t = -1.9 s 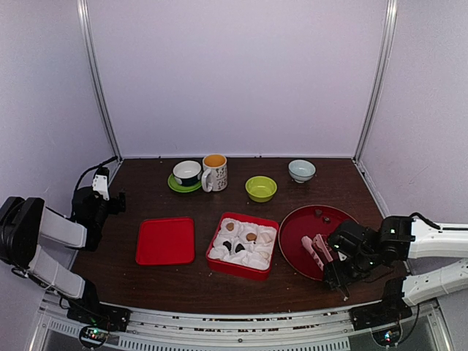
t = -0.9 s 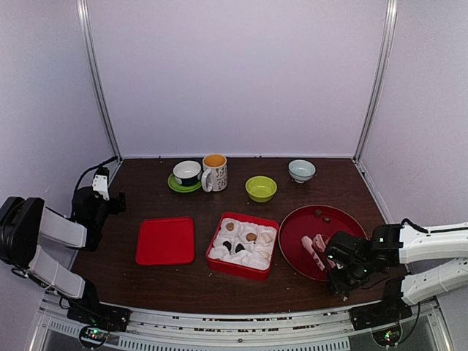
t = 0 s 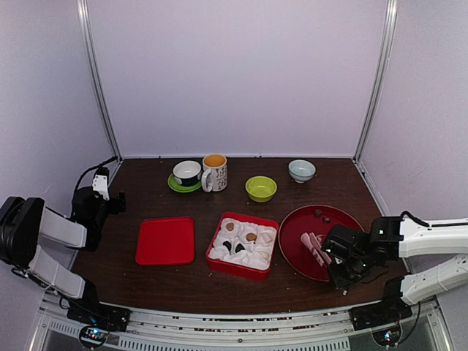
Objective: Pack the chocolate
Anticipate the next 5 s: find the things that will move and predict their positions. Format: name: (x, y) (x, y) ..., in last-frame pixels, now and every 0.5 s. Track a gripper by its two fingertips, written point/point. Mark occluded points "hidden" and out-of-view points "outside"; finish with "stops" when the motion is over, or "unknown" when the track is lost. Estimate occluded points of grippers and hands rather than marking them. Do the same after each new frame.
pink-tipped tongs: (325, 260) (324, 259) (324, 257) (323, 254) (321, 253) (320, 249) (317, 231) (295, 244) (279, 258) (271, 264) (268, 266)
white chocolate: (307, 239) (306, 238) (305, 237) (305, 237) (304, 235) (304, 230) (299, 207) hidden hidden hidden hidden
robot's right gripper: (331, 282)/(338, 280) (332, 281)/(340, 278) (332, 280)/(341, 276) (330, 276)/(338, 272) (329, 274)/(336, 271) (329, 271)/(334, 268) (328, 256)/(333, 254) (314, 267)/(318, 264) (300, 282)/(304, 279) (294, 286)/(298, 282) (289, 287)/(294, 281)

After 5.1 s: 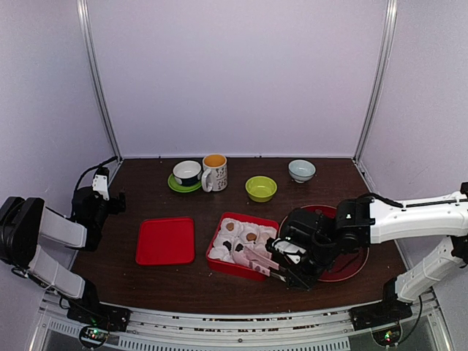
pink-tipped tongs: (268, 267) (266, 265) (278, 249) (300, 241) (323, 241) (324, 254) (325, 260) (322, 257) (321, 253) (323, 248) (328, 244)
robot's right gripper: (288, 287)/(294, 281) (286, 285)/(292, 278) (291, 262)/(297, 256) (314, 247)/(321, 243) (330, 244)/(337, 241) (333, 277)/(340, 274) (330, 287)/(340, 283) (326, 284)/(337, 280) (325, 276)/(333, 274) (329, 269)/(335, 267) (334, 265)/(340, 264)

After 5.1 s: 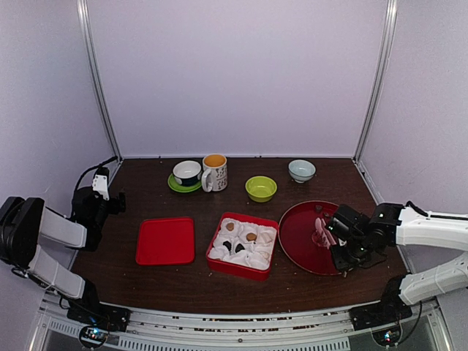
pink-tipped tongs: (330, 243) (327, 239) (322, 234) (321, 233) (320, 234) (319, 234) (318, 235) (321, 234) (322, 234) (321, 232) (320, 229)
robot's right gripper: (336, 264)/(342, 262) (330, 260)/(337, 259) (324, 254)/(331, 253) (323, 252)/(332, 251) (319, 247)/(332, 246) (316, 249)/(328, 248) (316, 247)/(323, 246) (319, 246)/(326, 246) (321, 245)/(327, 245) (319, 244)/(328, 244) (317, 239)/(328, 239)

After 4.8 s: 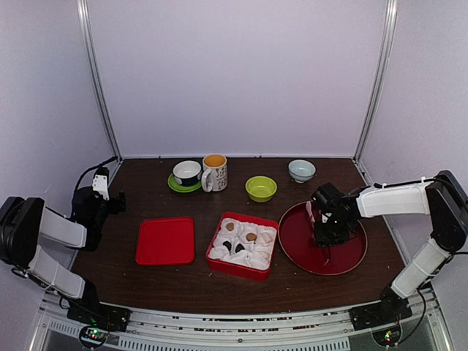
pink-tipped tongs: (320, 230) (322, 229) (329, 231) (336, 229) (340, 227) (334, 226) (326, 230) (330, 221) (331, 219) (333, 219) (338, 220)
brown chocolate: hidden hidden hidden (326, 209) (326, 209) (320, 209) (312, 209) stops
small dark chocolate: hidden hidden hidden (326, 215) (326, 215) (322, 215) (313, 222) stops
robot's right gripper: (318, 241)/(328, 241) (320, 240)/(329, 240) (327, 243)/(332, 243) (335, 241)/(342, 241) (339, 238)/(344, 238) (333, 237)/(336, 237) (328, 240)/(331, 240) (331, 235)/(334, 235) (332, 232)/(335, 232) (333, 232)/(336, 232) (339, 232)/(342, 232)

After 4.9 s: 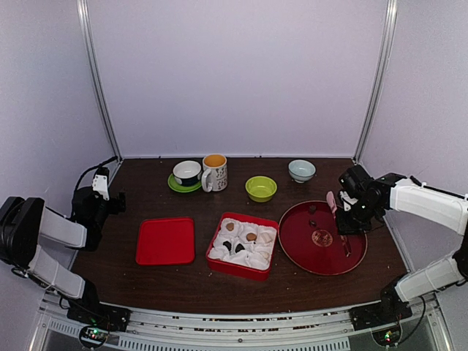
pink-tipped tongs: (339, 220) (334, 221) (330, 222) (316, 225) (314, 228) (312, 229) (309, 229) (306, 225) (303, 227) (300, 245) (296, 263)
brown chocolate: (312, 209) (312, 209) (312, 209) (305, 209) (301, 212) (297, 213) (294, 212) hidden hidden hidden hidden
robot's right gripper: (339, 232)/(342, 232) (336, 233)/(339, 232) (332, 233)/(335, 233) (318, 233)/(320, 233) (318, 235)/(325, 232) (313, 243)/(322, 239) (311, 244)/(318, 240) (314, 235)/(319, 232) (307, 246)/(311, 243) (310, 278)/(313, 273) (308, 282)/(312, 277)

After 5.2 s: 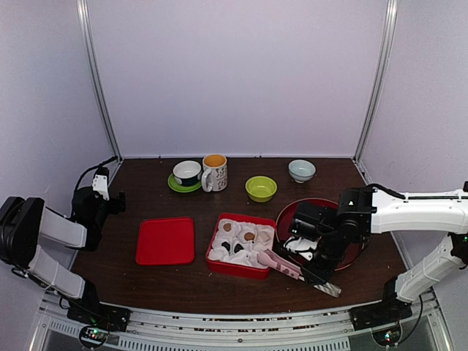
pink-tipped tongs: (295, 271) (296, 269) (308, 252) (328, 233) (333, 239) (332, 243) stops
robot's left gripper: (98, 186)/(123, 189) (98, 186)/(123, 189) (98, 186)/(123, 189) (98, 186)/(123, 189) (98, 186)/(123, 189) (98, 186)/(123, 189) (98, 186)/(123, 189) (98, 186)/(123, 189) (89, 186)/(114, 186) (89, 189)/(112, 180) (122, 227)/(140, 219)
robot's right gripper: (307, 285)/(311, 279) (307, 286)/(313, 278) (313, 266)/(320, 259) (338, 245)/(345, 242) (333, 252)/(344, 250) (328, 240)/(346, 237) (322, 215)/(340, 212) (314, 201)/(332, 199) (296, 213)/(313, 211) (289, 217)/(306, 215) (288, 215)/(305, 213)

